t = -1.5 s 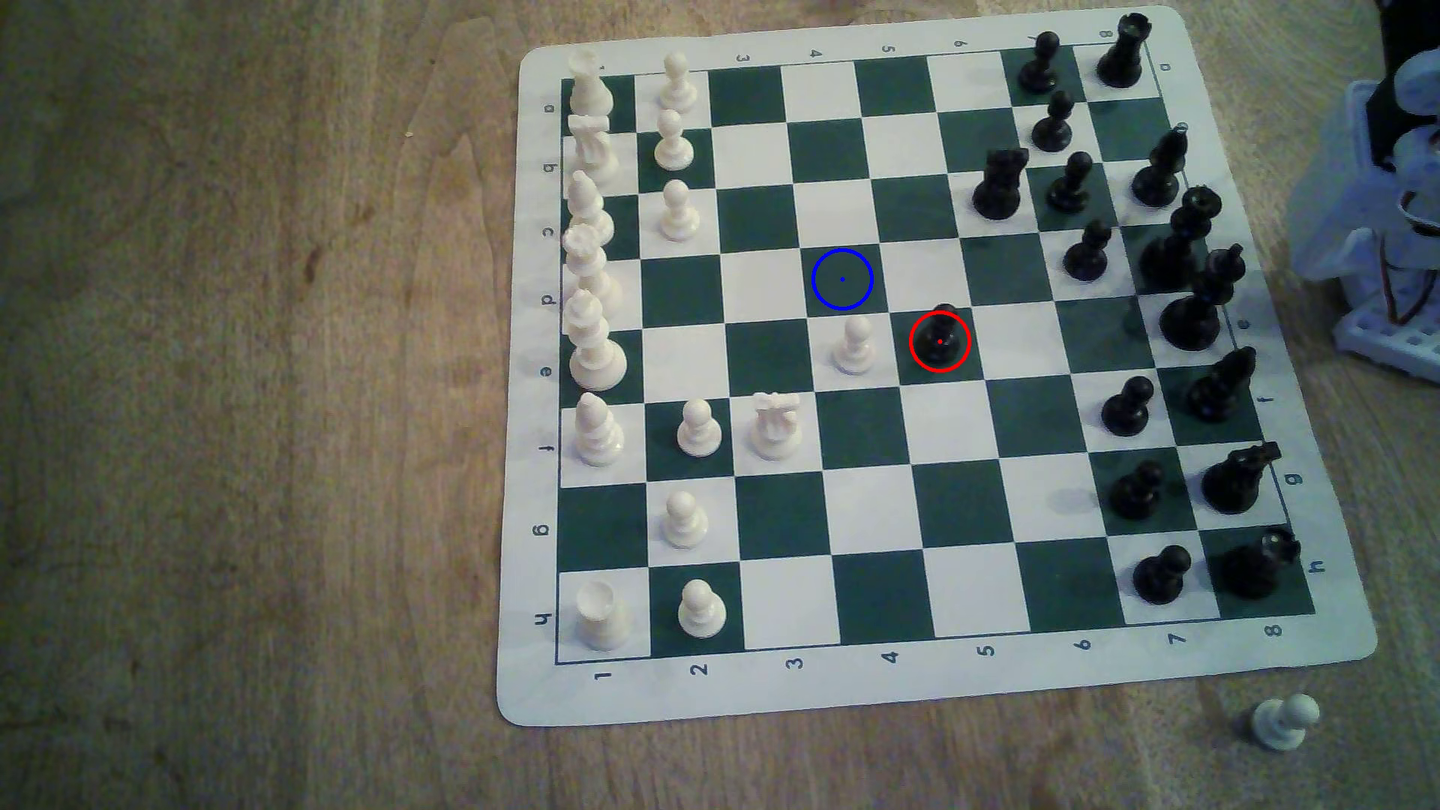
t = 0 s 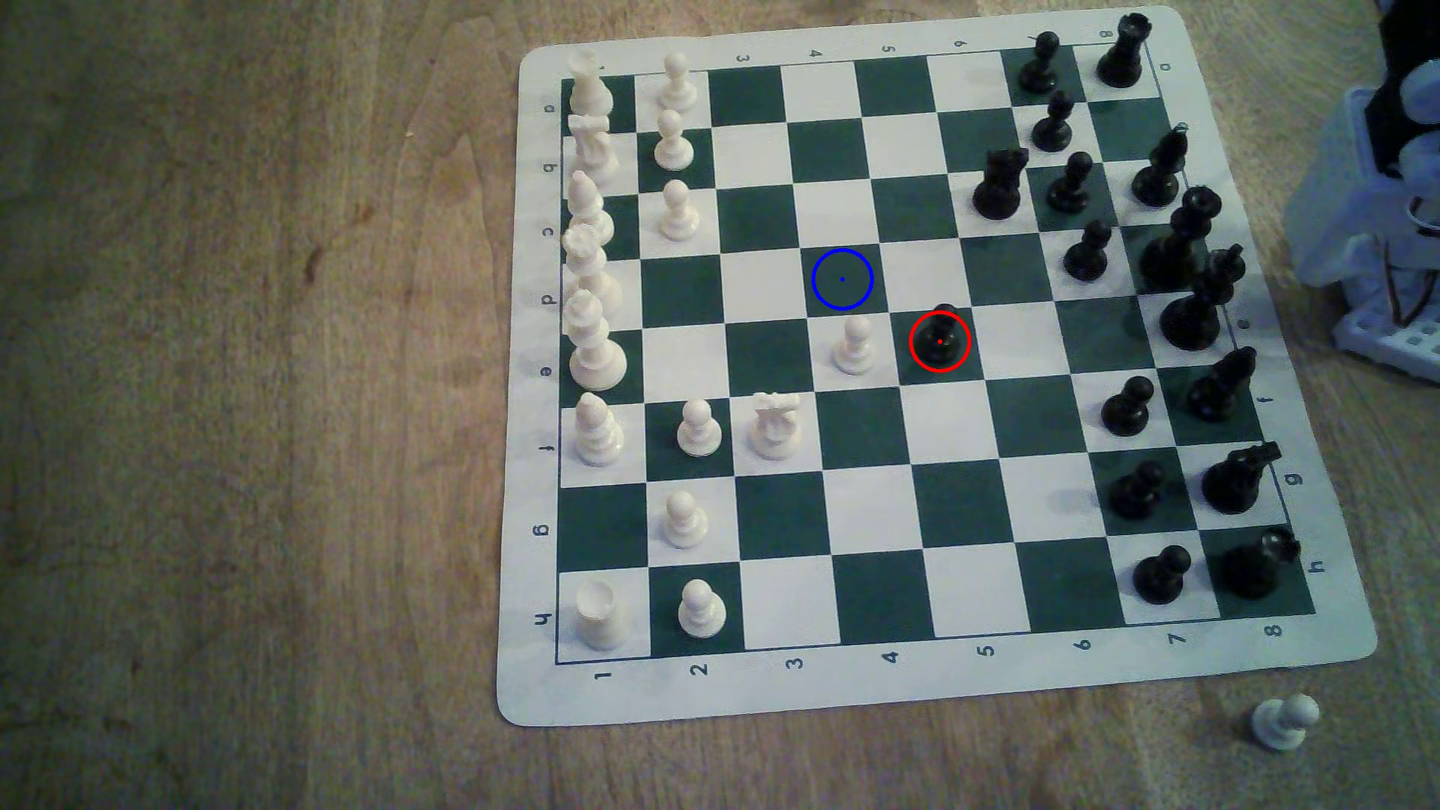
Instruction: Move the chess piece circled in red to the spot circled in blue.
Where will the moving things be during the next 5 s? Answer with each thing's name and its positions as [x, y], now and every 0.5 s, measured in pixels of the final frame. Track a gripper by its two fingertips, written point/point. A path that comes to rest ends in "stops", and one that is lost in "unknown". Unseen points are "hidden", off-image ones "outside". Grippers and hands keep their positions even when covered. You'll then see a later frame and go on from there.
black pawn: [943, 335] [943, 335] [943, 335] [943, 335] [943, 335] [943, 335] [943, 335] [943, 335] [943, 335] [944, 328] [939, 297]
gripper: outside outside [999, 140]/[1005, 159] [1106, 239]/[1123, 271] [1050, 314]/[1063, 342] [1002, 323]/[1010, 342] [953, 339]/[965, 377] [932, 328]/[943, 368] [930, 336]/[940, 373] [918, 338]/[924, 361] [931, 341]/[932, 347]

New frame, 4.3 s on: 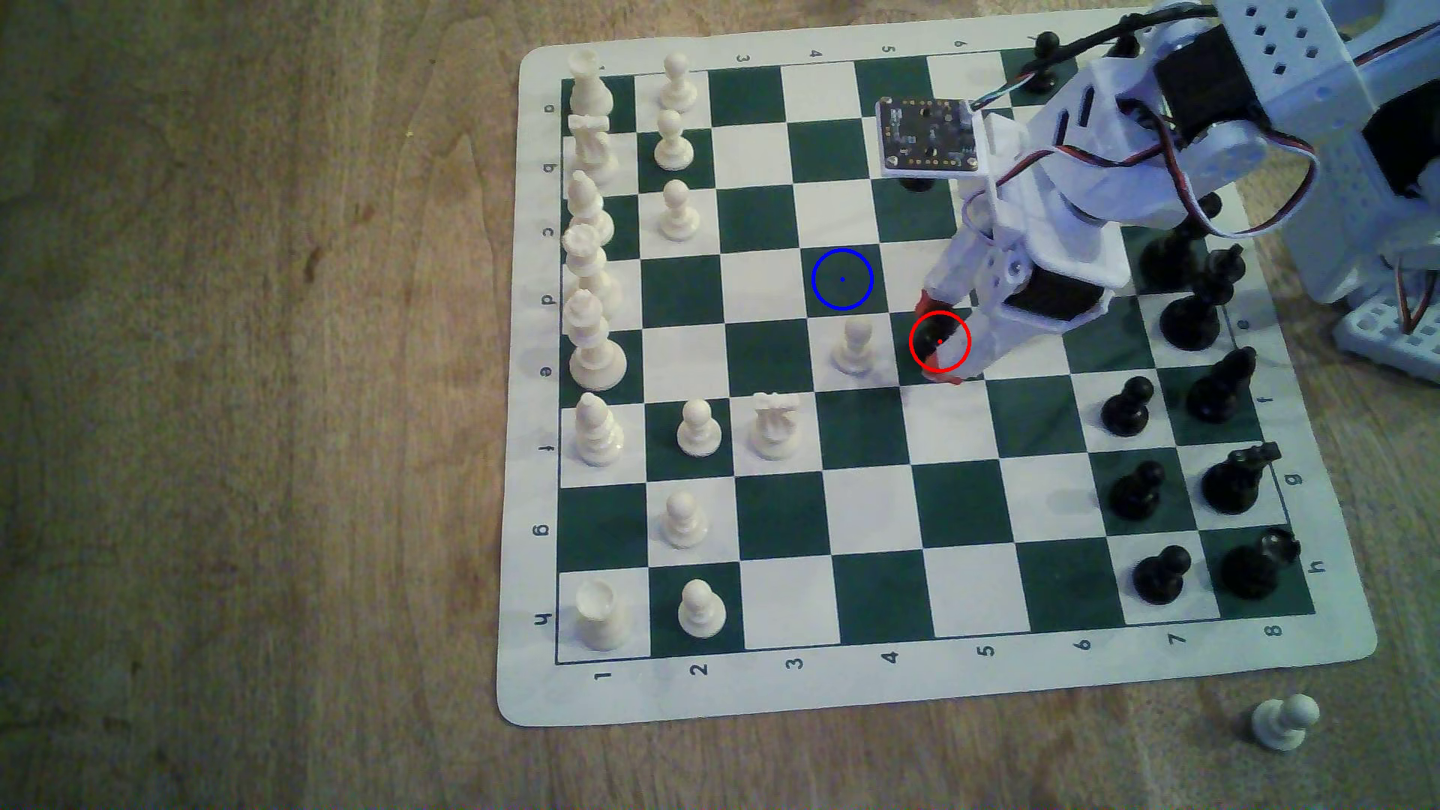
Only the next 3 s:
black pawn: [943, 335] [945, 317] [930, 267] [877, 255] [840, 262] [842, 275] [842, 275]
gripper: [915, 336]/[923, 367] [923, 337]/[925, 344] [915, 295]/[917, 301] [820, 227]/[821, 233] [818, 275]/[818, 281] [816, 280]/[816, 285] [810, 269]/[810, 322]

